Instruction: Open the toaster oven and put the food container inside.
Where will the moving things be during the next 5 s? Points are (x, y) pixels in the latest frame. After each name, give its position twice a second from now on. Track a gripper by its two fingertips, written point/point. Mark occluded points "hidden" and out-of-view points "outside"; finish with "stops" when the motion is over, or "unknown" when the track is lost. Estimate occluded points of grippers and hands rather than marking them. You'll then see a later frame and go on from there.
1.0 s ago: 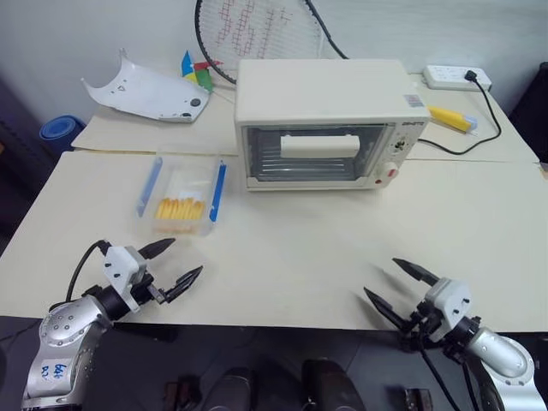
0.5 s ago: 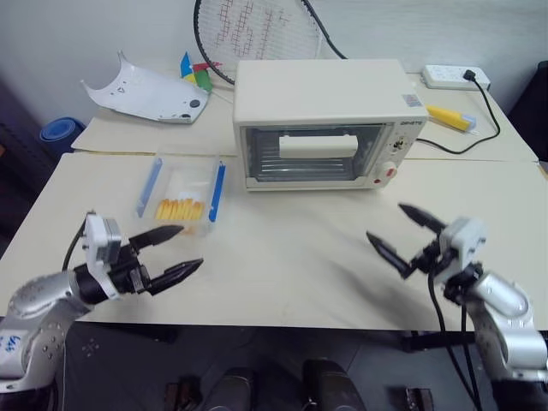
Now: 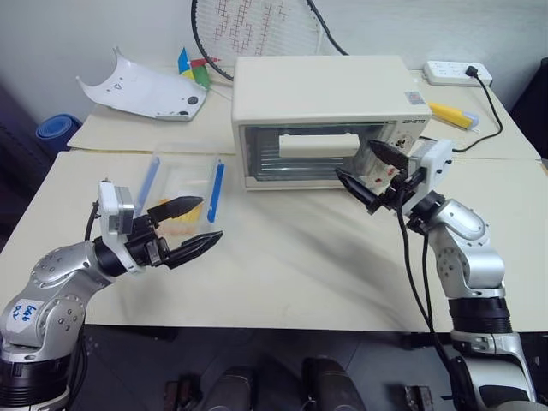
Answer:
glass toaster oven door with white handle: (313, 154) (315, 173) (316, 191) (317, 217) (309, 218) (320, 219) (313, 218) stops
clear food container with blue clips and fries: (179, 193) (179, 193) (181, 193) (186, 191) (176, 193) (193, 190) (184, 193) (184, 193) (185, 199) (230, 200) (275, 201)
left gripper: (204, 199)/(223, 233) (204, 186)/(222, 211) (251, 181)/(253, 184) (269, 222)/(271, 226) (243, 221)/(253, 236) (110, 262)/(145, 265) (166, 202)/(170, 205) (185, 203)/(188, 207) (150, 209)/(153, 212) (189, 198)/(191, 202) (228, 188)/(228, 192)
right gripper: (368, 141)/(335, 170) (351, 182)/(321, 216) (365, 211)/(338, 248) (412, 242)/(383, 276) (402, 203)/(371, 241) (372, 191)/(344, 232) (362, 198)/(338, 238) (362, 202)/(337, 242) (360, 200)/(336, 243) (373, 215)/(346, 255) (385, 229)/(356, 267)

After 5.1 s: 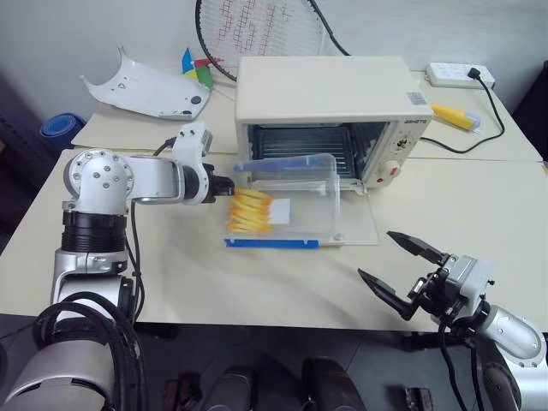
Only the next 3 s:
clear food container with blue clips and fries: (284, 201) (302, 197) (313, 198) (311, 198) (313, 189) (313, 169) (311, 157)
left gripper: (235, 186)/(235, 190) (258, 177)/(258, 182) (274, 171)/(275, 176) (210, 203)/(218, 227) (282, 223)/(283, 227) (256, 209)/(261, 224) (227, 210)/(235, 239)
right gripper: (387, 232)/(358, 269) (387, 230)/(356, 265) (386, 224)/(355, 259) (372, 251)/(359, 274) (335, 229)/(334, 232) (353, 219)/(352, 222) (379, 221)/(378, 224)

